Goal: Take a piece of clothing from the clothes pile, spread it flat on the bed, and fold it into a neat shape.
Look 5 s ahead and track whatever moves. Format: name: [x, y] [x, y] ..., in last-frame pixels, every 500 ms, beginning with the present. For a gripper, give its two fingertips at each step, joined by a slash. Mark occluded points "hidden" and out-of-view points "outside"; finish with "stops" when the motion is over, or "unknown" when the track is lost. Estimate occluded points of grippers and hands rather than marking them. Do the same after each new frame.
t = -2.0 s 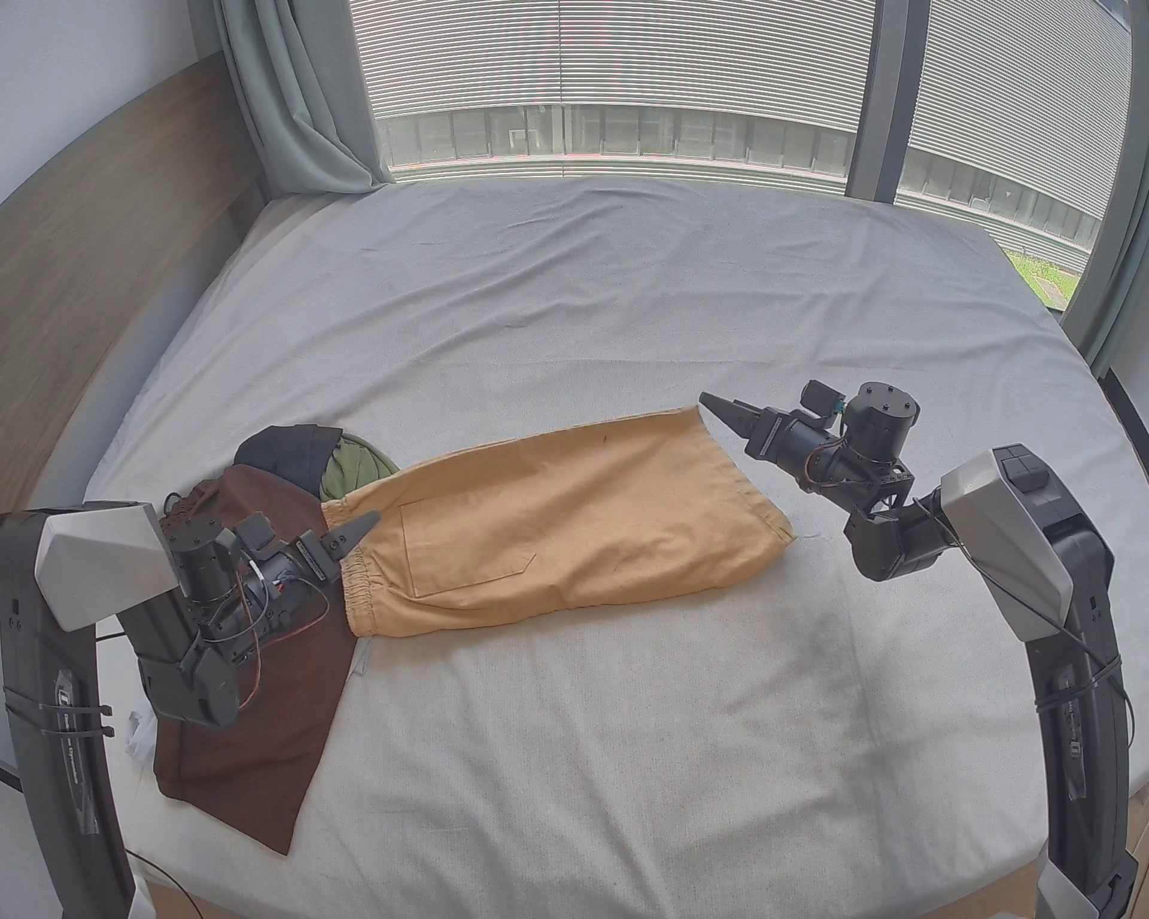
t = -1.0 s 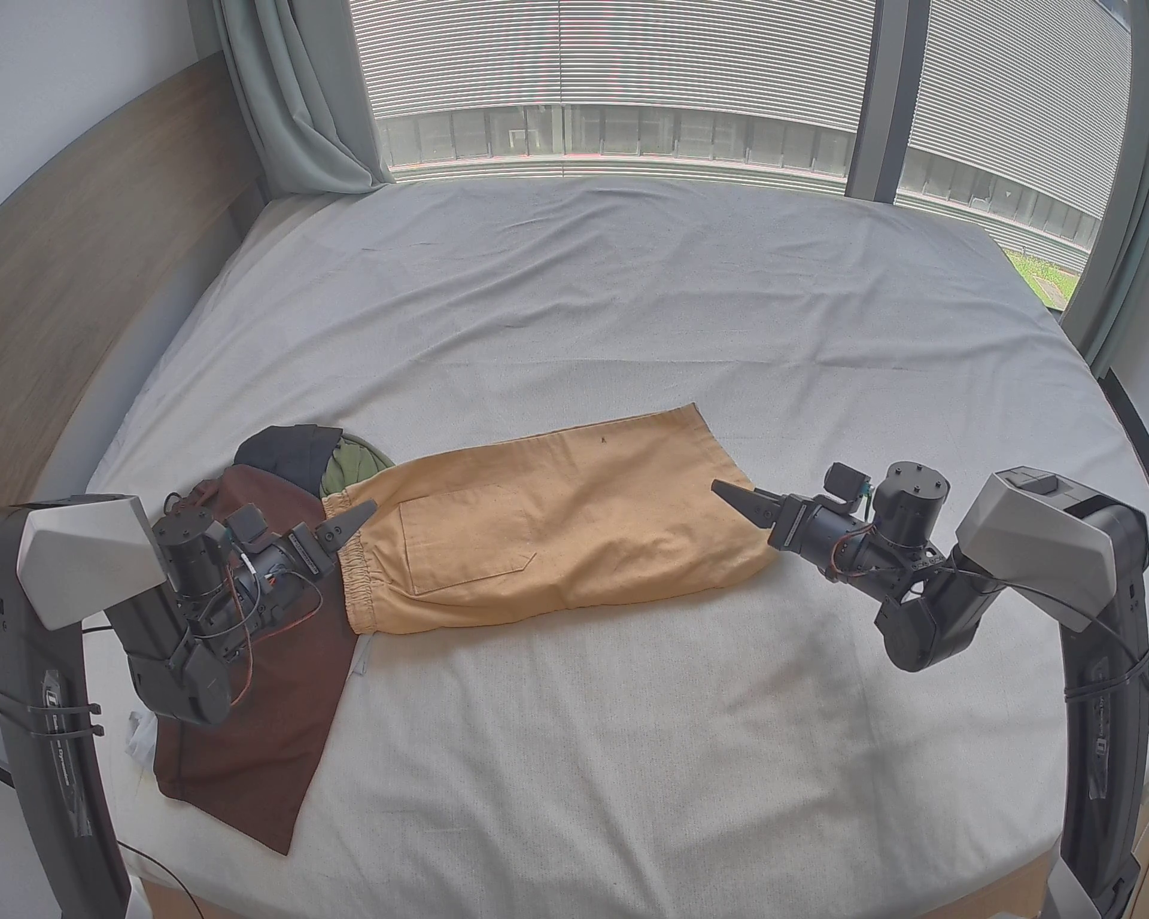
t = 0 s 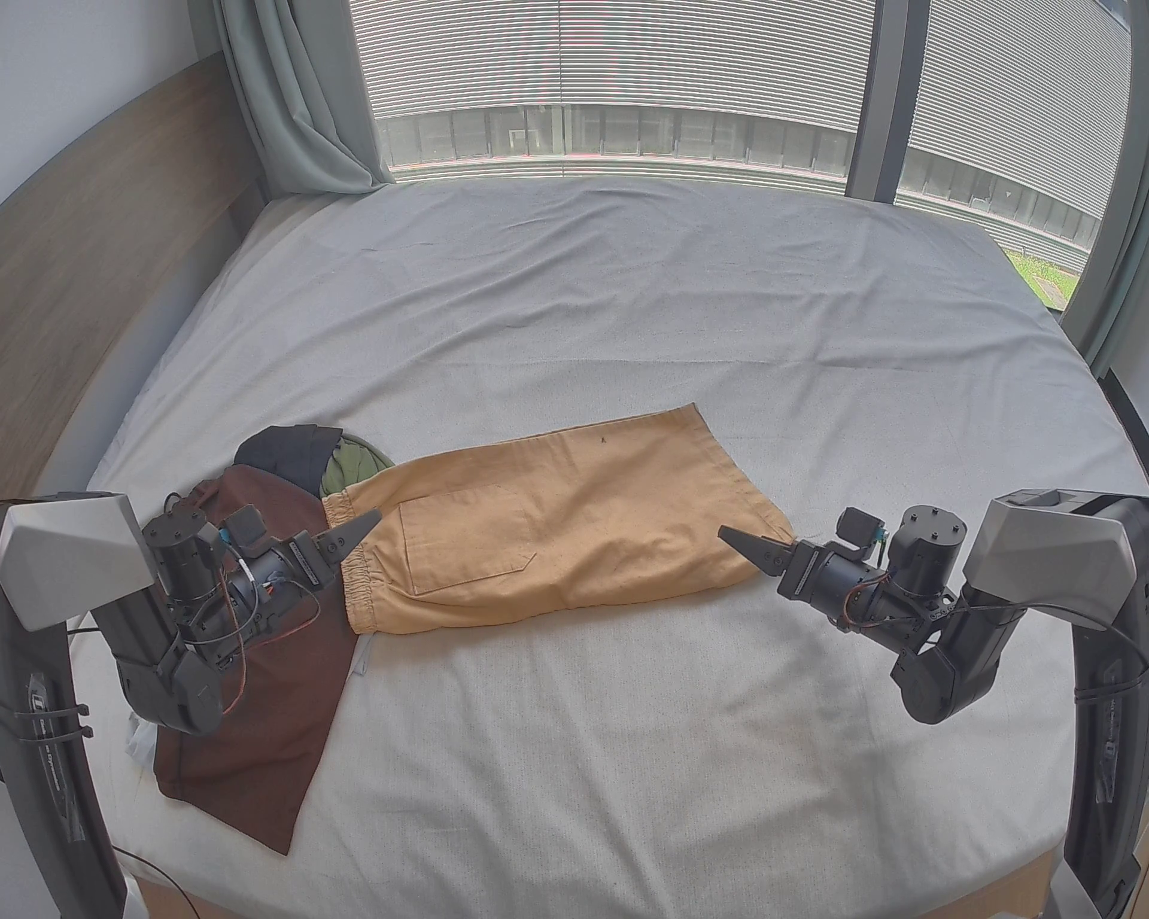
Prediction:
tan shorts: [560, 521] [560, 521] [560, 521] [560, 521] [560, 521] [562, 524] [567, 531] [573, 540] [587, 562] [612, 608] [618, 621]
robot's right gripper: [723, 528]/[762, 537] [711, 563]/[751, 572] [696, 574]/[738, 585] [658, 560]/[699, 577] [649, 548]/[690, 568] [671, 562]/[673, 563] [677, 581]/[680, 582] [680, 590]/[683, 591] [693, 622]/[696, 623] [730, 683]/[733, 684] [731, 705]/[735, 705]

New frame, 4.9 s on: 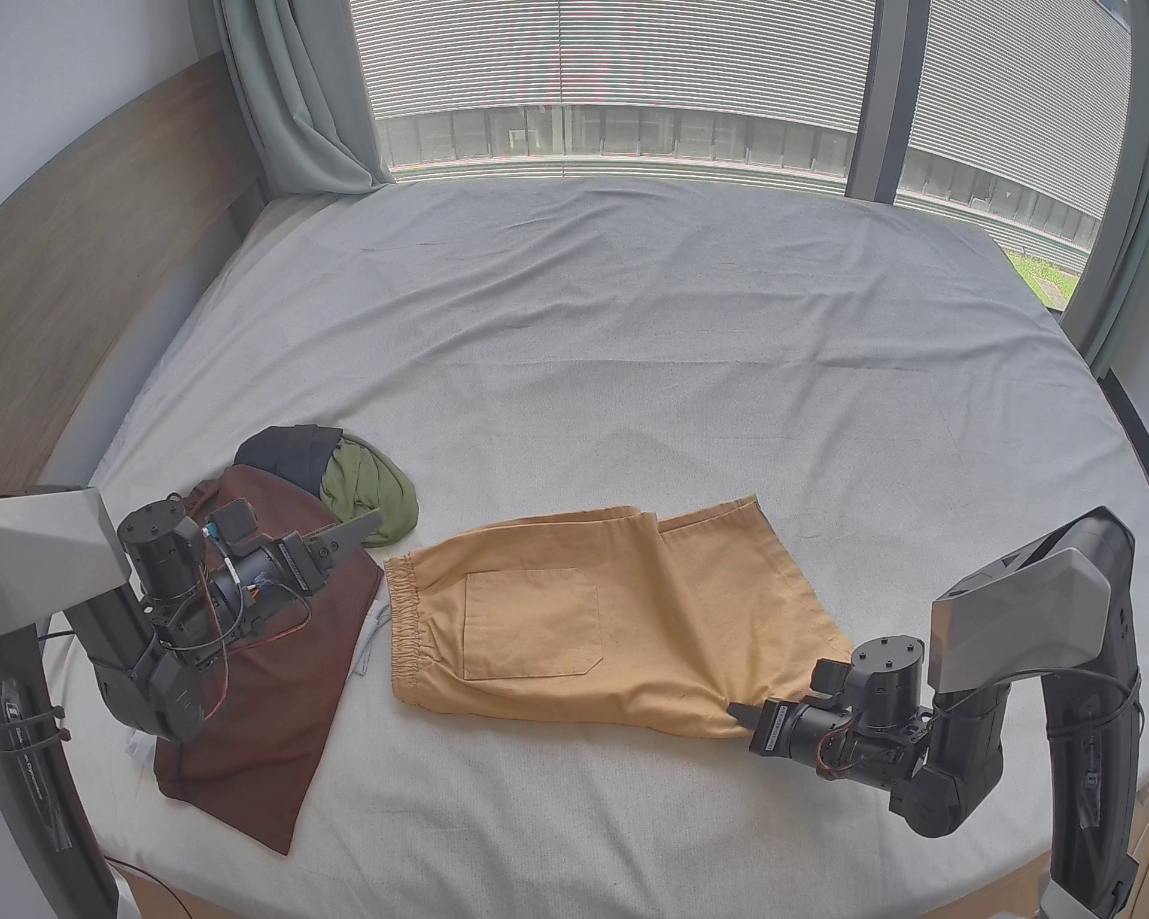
robot's left gripper: [336, 531]/[379, 518] [338, 532]/[384, 526] [343, 540]/[387, 538] [348, 556]/[390, 556] [359, 584]/[401, 582] [377, 626]/[418, 622] [402, 660]/[442, 650] [421, 659]/[457, 632] [429, 651]/[470, 622] [441, 631]/[446, 627] [428, 605]/[433, 602]
robot's right gripper: [732, 704]/[735, 705] [698, 737]/[756, 740] [701, 726]/[752, 720] [725, 640]/[772, 644] [725, 641]/[772, 645] [722, 650]/[769, 654] [717, 660]/[766, 663] stops

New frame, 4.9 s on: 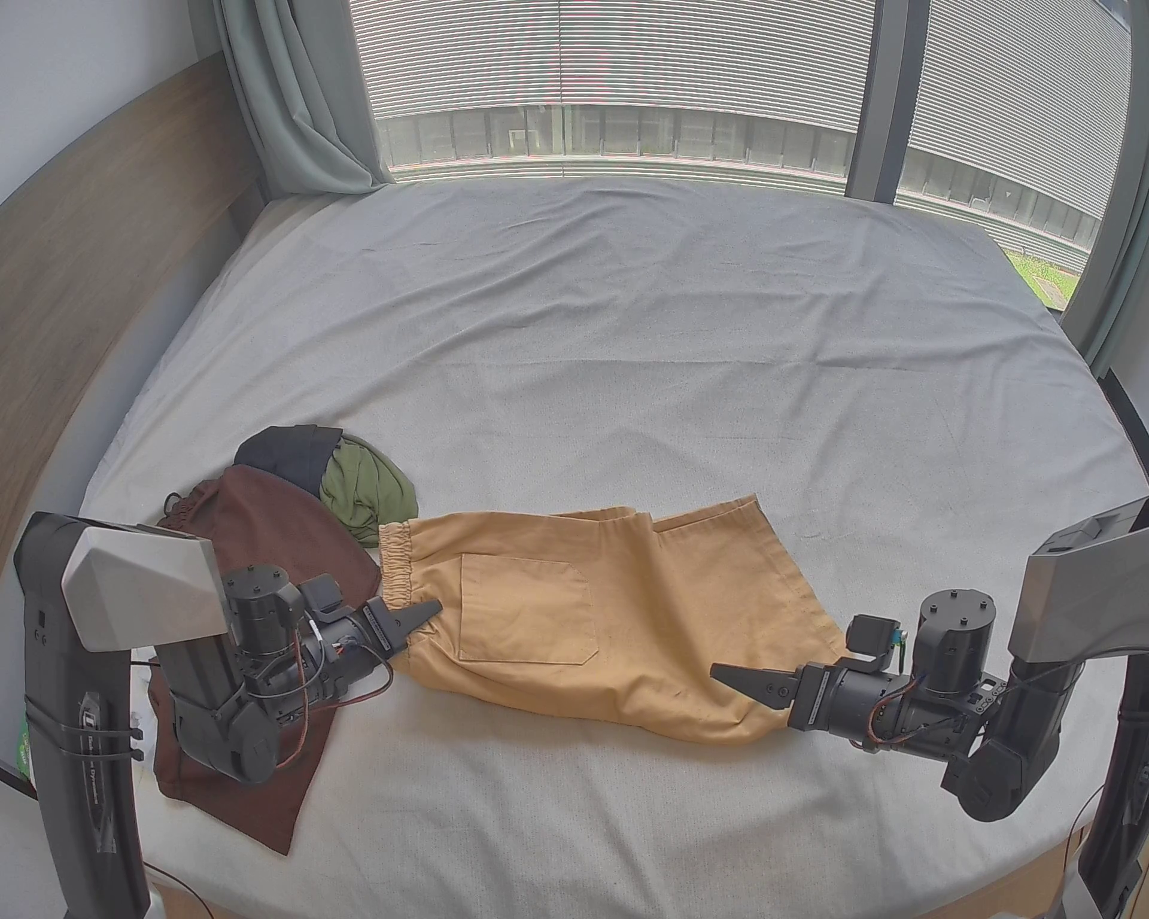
tan shorts: [610, 617] [595, 618] [580, 619] [571, 618] [568, 617] [580, 617] [598, 617] [616, 616] [638, 621] [657, 623] [670, 625]
robot's left gripper: [432, 609]/[437, 606] [406, 603]/[411, 599] [376, 599]/[381, 596] [364, 592]/[368, 590] [367, 589]/[371, 586] [396, 580]/[400, 578] [429, 571]/[434, 569] [481, 555]/[486, 553] [542, 579]/[547, 578] [599, 592]/[604, 590] [656, 604]/[662, 602]
robot's right gripper: [714, 666]/[764, 669] [714, 667]/[763, 671] [714, 668]/[763, 673] [713, 667]/[763, 671] [714, 667]/[763, 671] [714, 664]/[763, 668] [722, 652]/[770, 658] [729, 642]/[776, 649] [746, 613]/[792, 625] [763, 591]/[807, 607] [776, 575]/[819, 593]

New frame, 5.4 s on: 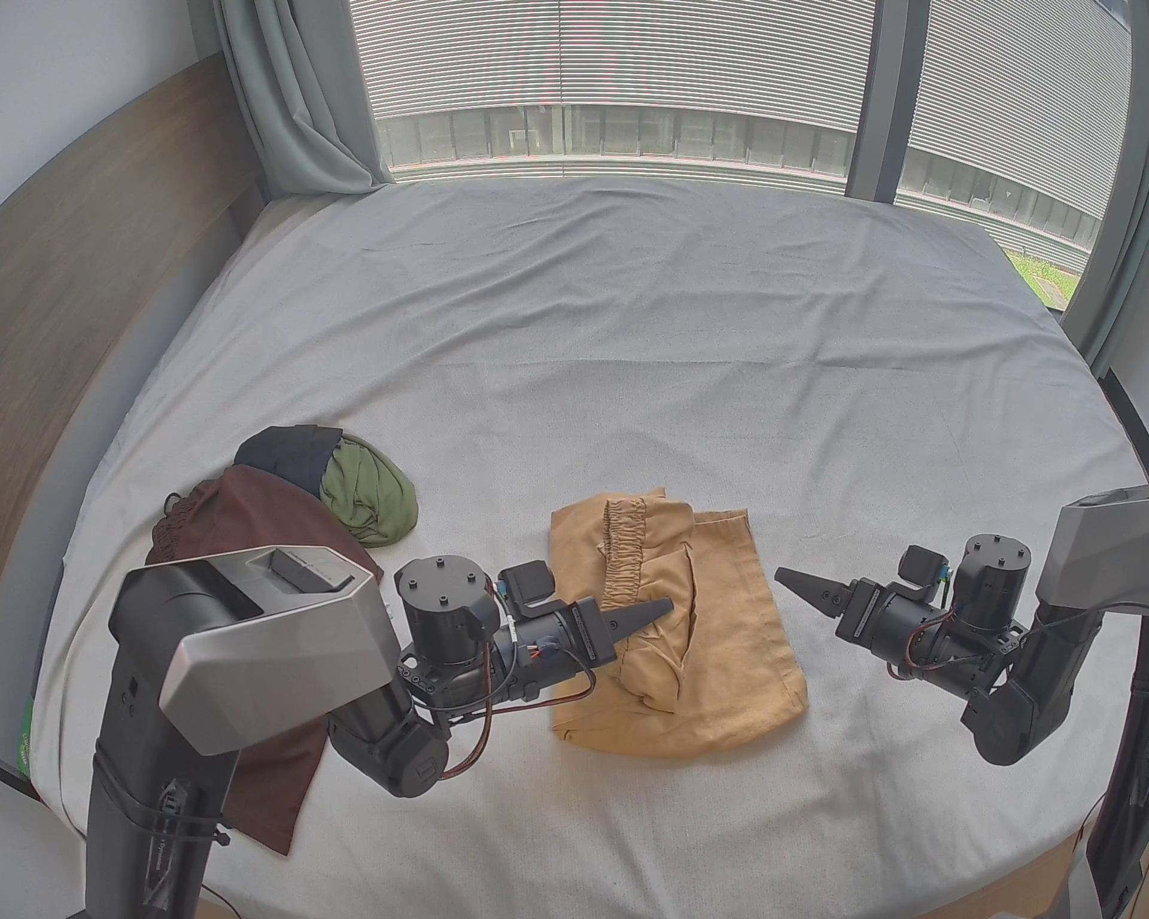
robot's left gripper: [663, 608]/[669, 606] [659, 601]/[707, 584] [675, 602]/[726, 587] [688, 603]/[741, 592] [689, 601]/[744, 593] [640, 594]/[696, 587] [580, 598]/[632, 594] [538, 623]/[585, 627] [486, 649]/[533, 669] [469, 638]/[518, 667] [454, 626]/[505, 666]
robot's right gripper: [780, 570]/[822, 589] [780, 570]/[822, 589] [779, 572]/[821, 590] [781, 571]/[822, 589] [783, 567]/[825, 586] [759, 596]/[803, 611] [724, 640]/[771, 649] [717, 669]/[768, 677] [710, 711]/[764, 713] [714, 706]/[769, 705] [723, 696]/[780, 690]

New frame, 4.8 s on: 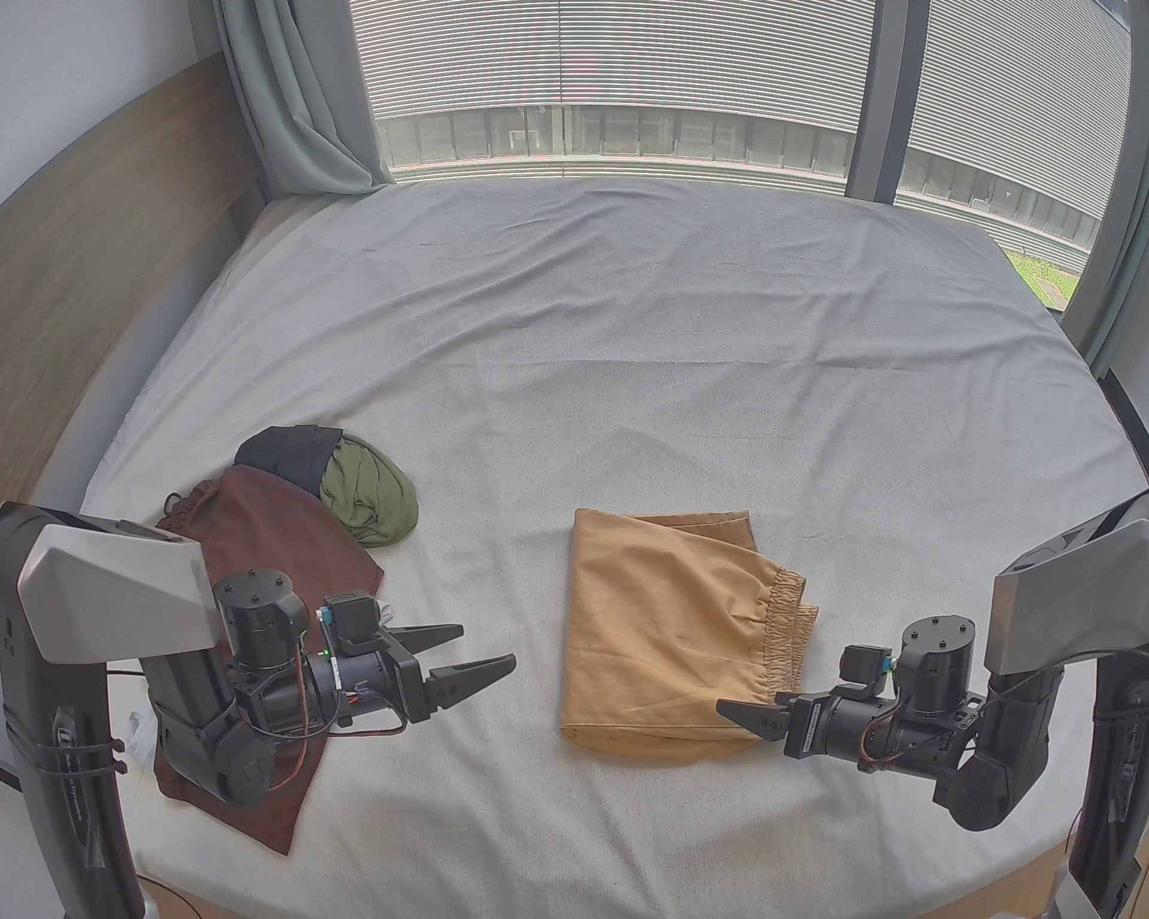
tan shorts: [679, 637] [679, 637] [679, 637] [679, 637] [674, 634] [673, 634] [670, 634] [661, 623] [648, 617] [632, 576] [627, 506]
robot's left gripper: [462, 631]/[512, 663] [451, 623]/[502, 671] [447, 623]/[498, 674] [442, 621]/[493, 671] [442, 622]/[493, 673] [443, 628]/[494, 679] [443, 629]/[493, 681] [439, 621]/[491, 674] [437, 614]/[489, 669] stops
robot's right gripper: [720, 701]/[777, 694] [735, 689]/[790, 684] [753, 688]/[808, 689] [751, 705]/[804, 708] [703, 678]/[753, 696] [713, 689]/[725, 693] [711, 689]/[723, 693] [693, 647]/[705, 651] [674, 608]/[684, 609] [664, 538]/[670, 539] [665, 456]/[668, 459]

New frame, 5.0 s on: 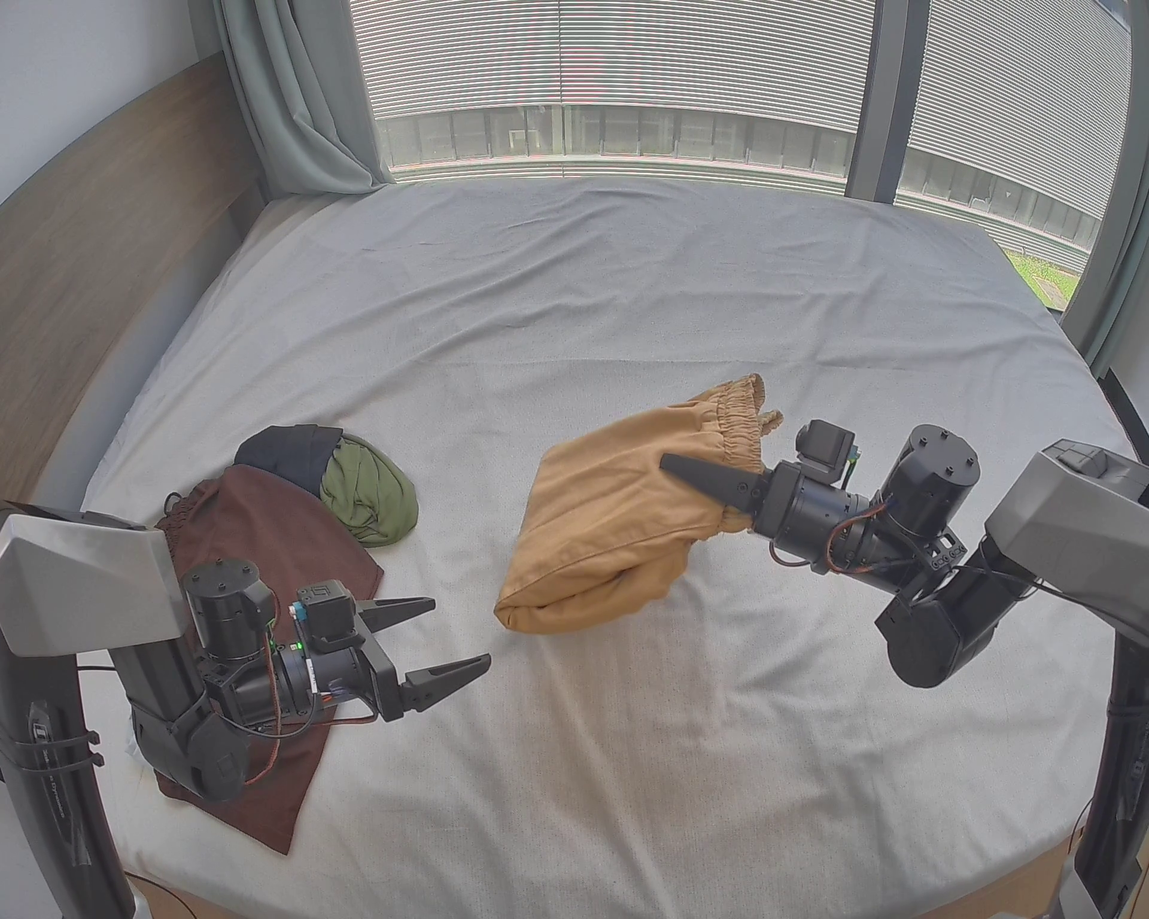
tan shorts: [627, 506] [619, 499] [614, 483] [614, 454] [615, 460] [618, 492] [620, 517] [622, 520] stops
robot's right gripper: [665, 456]/[668, 459] [652, 413]/[653, 418] [646, 450]/[648, 455] [652, 394]/[653, 399] [638, 426]/[640, 431] [656, 505]/[659, 510] [662, 523]/[667, 529] [664, 558]/[684, 575] [670, 613]/[694, 625] [662, 527]/[680, 542] [663, 498]/[682, 516]

